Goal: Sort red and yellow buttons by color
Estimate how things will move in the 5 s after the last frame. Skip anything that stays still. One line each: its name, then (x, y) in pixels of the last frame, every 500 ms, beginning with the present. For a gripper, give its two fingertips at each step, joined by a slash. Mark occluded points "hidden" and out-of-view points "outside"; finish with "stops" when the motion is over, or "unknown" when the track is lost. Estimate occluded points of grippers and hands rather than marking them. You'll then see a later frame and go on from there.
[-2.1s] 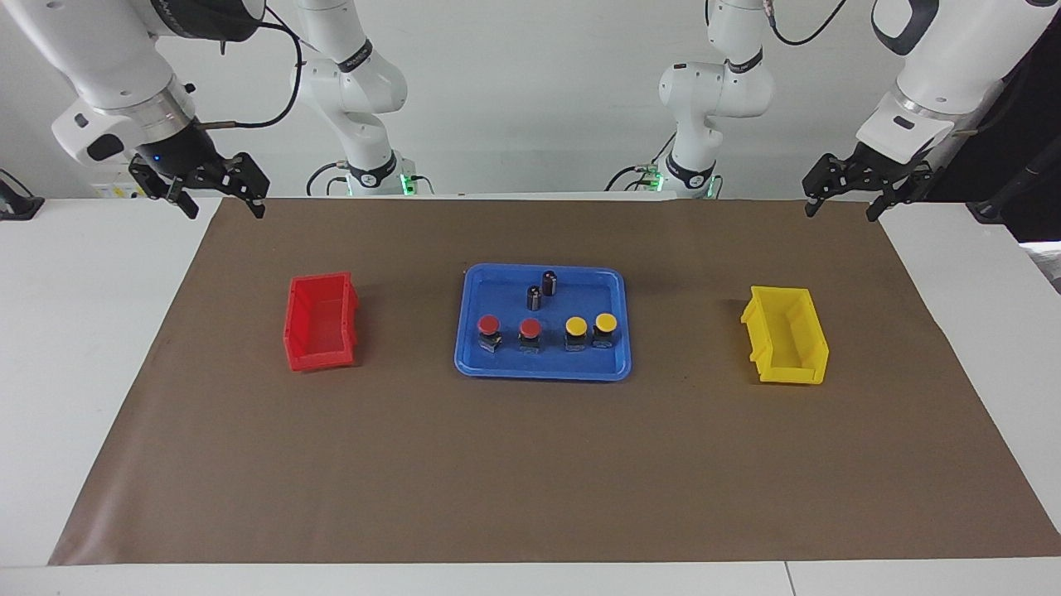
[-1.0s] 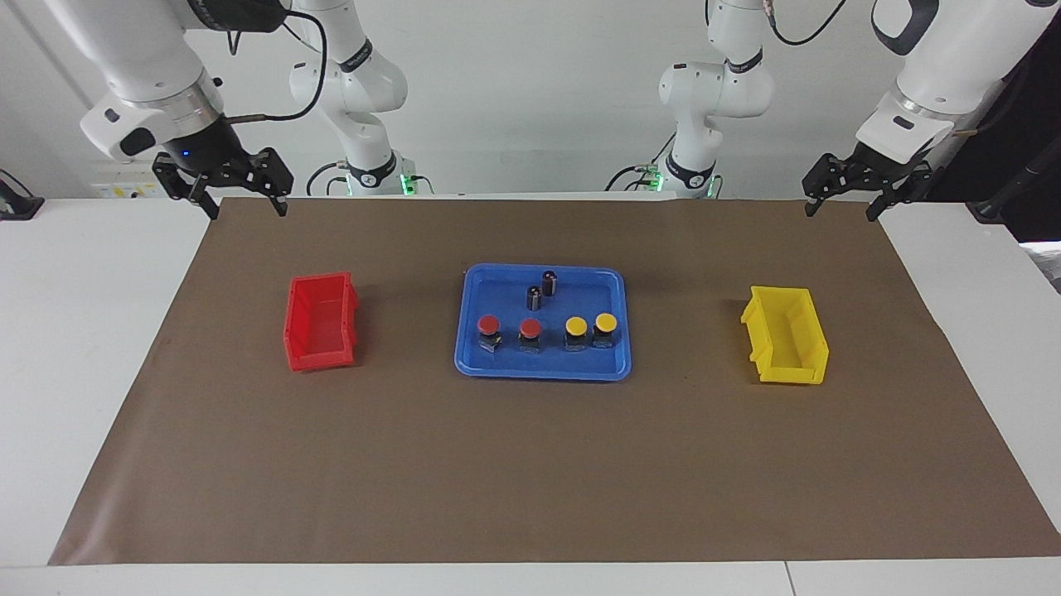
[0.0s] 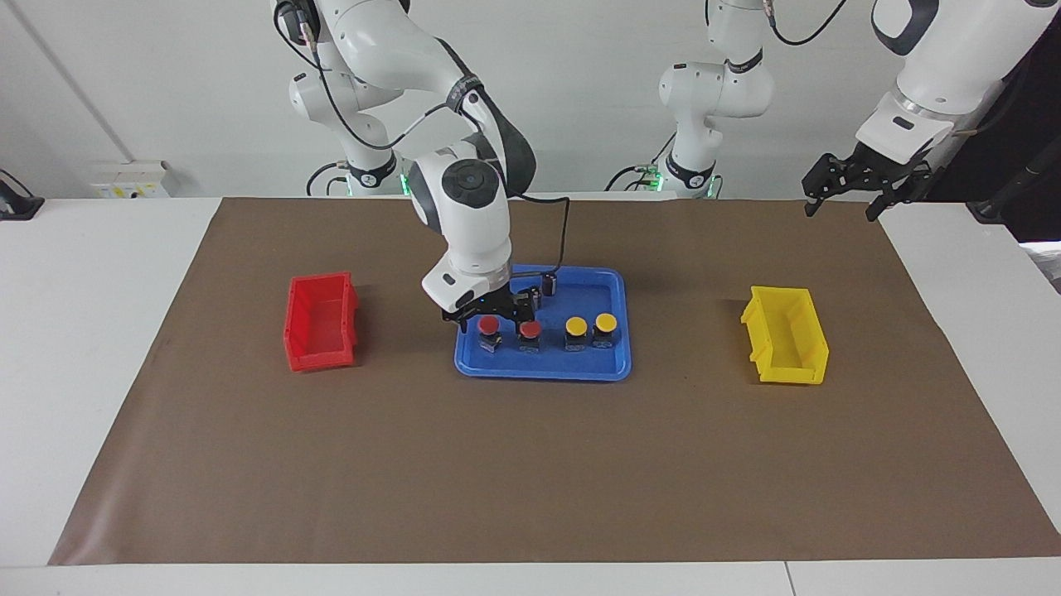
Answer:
red push button: (489, 333) (489, 333) (489, 333) (458, 320) (376, 294) (312, 291) (321, 299) stops
robot's left gripper: (813, 212)/(870, 215) (813, 211)/(870, 215) (812, 211)/(869, 215) (803, 213)/(859, 217) (703, 247)/(756, 246) (615, 299)/(659, 295) (597, 313)/(635, 311) (592, 328)/(629, 325) (589, 328)/(624, 326) (587, 326)/(617, 324) (599, 318)/(618, 317)
robot's right gripper: (466, 330)/(515, 331) (463, 329)/(503, 330) (472, 328)/(502, 329) (473, 323)/(495, 323) (342, 277)/(366, 275) (291, 290)/(313, 286) (309, 297)/(329, 293) (311, 299)/(330, 295) (304, 300)/(332, 294) (286, 296)/(318, 290) (285, 287)/(324, 279)

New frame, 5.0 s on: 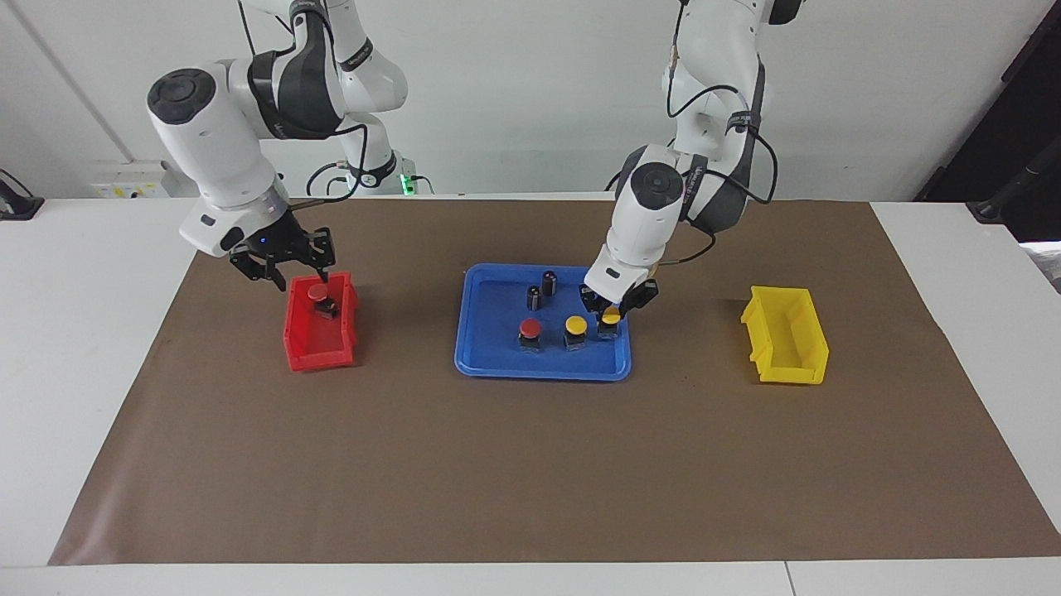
red push button: (530, 334) (530, 334) (530, 334) (530, 334) (530, 334) (530, 334) (499, 335) (397, 328) (322, 321) stops
yellow push button: (608, 323) (708, 296) (784, 304) (784, 314) stops
robot's left gripper: (598, 319)/(618, 317) (696, 286)/(717, 286) (788, 295)/(808, 296) (780, 307)/(798, 308) (779, 314)/(797, 314) (775, 313)/(797, 313) (780, 301)/(815, 302) (808, 224)/(863, 229) (758, 240)/(813, 241) (594, 298)/(642, 300) (551, 317)/(597, 317)
robot's right gripper: (284, 287)/(323, 280) (356, 270)/(406, 264) (496, 305)/(542, 301) (509, 323)/(551, 319) (515, 331)/(547, 327) (515, 334)/(545, 330) (518, 336)/(538, 334) (361, 317)/(386, 315) (304, 318)/(326, 316) stops

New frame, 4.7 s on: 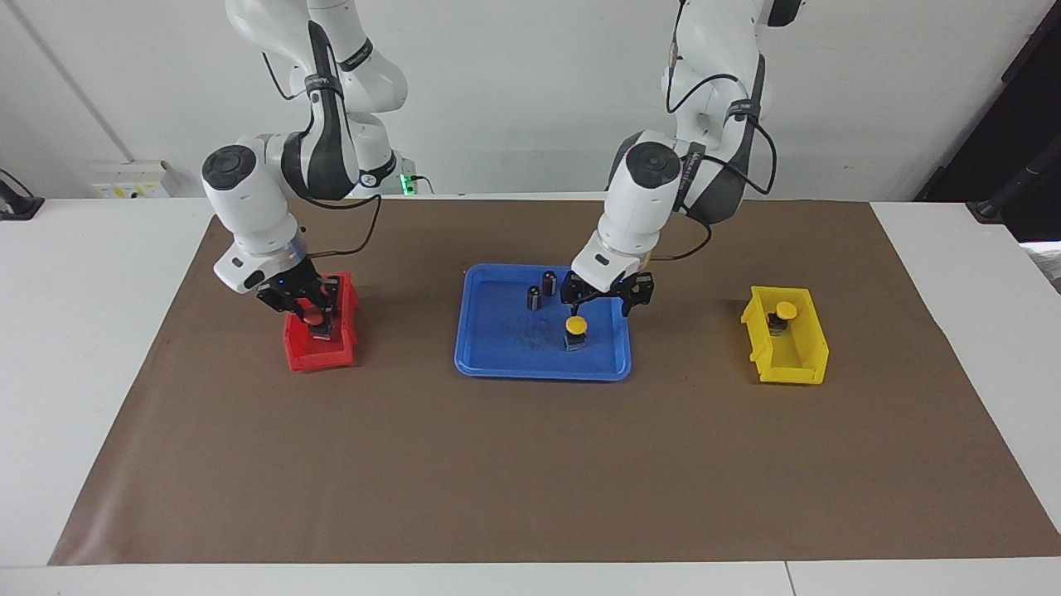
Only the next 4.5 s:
yellow push button: (575, 333) (575, 333) (575, 333) (592, 328) (670, 321) (780, 329) (796, 341) (792, 348) stops
robot's left gripper: (575, 313)/(622, 314) (554, 323)/(594, 322) (561, 329)/(587, 328) (568, 331)/(587, 330) (664, 311)/(686, 308) (793, 327)/(815, 327) (800, 337)/(821, 338) (783, 345)/(804, 346) (781, 342)/(814, 344) (803, 295)/(850, 300)
robot's right gripper: (305, 320)/(326, 318) (313, 322)/(333, 320) (283, 307)/(332, 303) (230, 239)/(290, 234) (193, 220)/(255, 218) (192, 224)/(255, 222) (202, 224)/(265, 221) stops

